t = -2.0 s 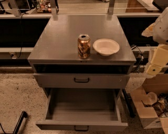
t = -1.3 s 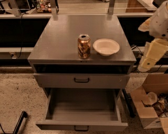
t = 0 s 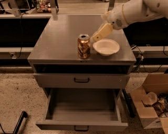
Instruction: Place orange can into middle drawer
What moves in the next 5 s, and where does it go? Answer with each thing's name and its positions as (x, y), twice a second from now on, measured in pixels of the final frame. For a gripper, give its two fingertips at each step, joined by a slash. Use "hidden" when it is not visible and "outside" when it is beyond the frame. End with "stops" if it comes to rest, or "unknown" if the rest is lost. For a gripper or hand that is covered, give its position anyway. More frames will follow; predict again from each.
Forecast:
orange can: (84, 47) (84, 47) (84, 47) (84, 47) (82, 47) (81, 48) (80, 49) (80, 50) (83, 54) (88, 57) (94, 58)
gripper: (92, 40)/(102, 16) (91, 43)/(100, 19) (85, 45)/(92, 23) (80, 52)/(84, 29) (78, 57)/(80, 34) (76, 54)/(79, 36) (74, 52)/(78, 37) (74, 53)/(78, 38) (77, 58)/(81, 40) (80, 62)/(84, 42) (86, 63)/(91, 42)

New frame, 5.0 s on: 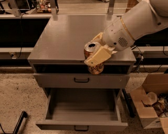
orange can: (94, 58) (98, 70) (102, 90) (106, 100) (96, 94) (89, 90) (89, 92) (91, 102) (92, 106) (91, 107) (90, 108)
gripper: (86, 63)/(91, 42) (90, 74)/(96, 54) (95, 93)/(101, 75) (99, 103)/(104, 86) (90, 97)/(94, 82) (84, 94)/(86, 80) (83, 95)/(86, 82) (86, 105)/(89, 93) (86, 109)/(90, 98) (86, 110)/(89, 100) (86, 111)/(89, 101)

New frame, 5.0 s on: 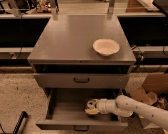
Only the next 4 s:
orange can: (90, 108) (89, 109) (89, 110) stops
gripper: (86, 111)/(89, 101) (85, 112)/(88, 102) (84, 114)/(89, 101) (85, 117)/(91, 98) (89, 119)/(95, 94) (93, 119)/(99, 95) (93, 120)/(99, 95) (91, 124)/(97, 94) (88, 129)/(95, 94)

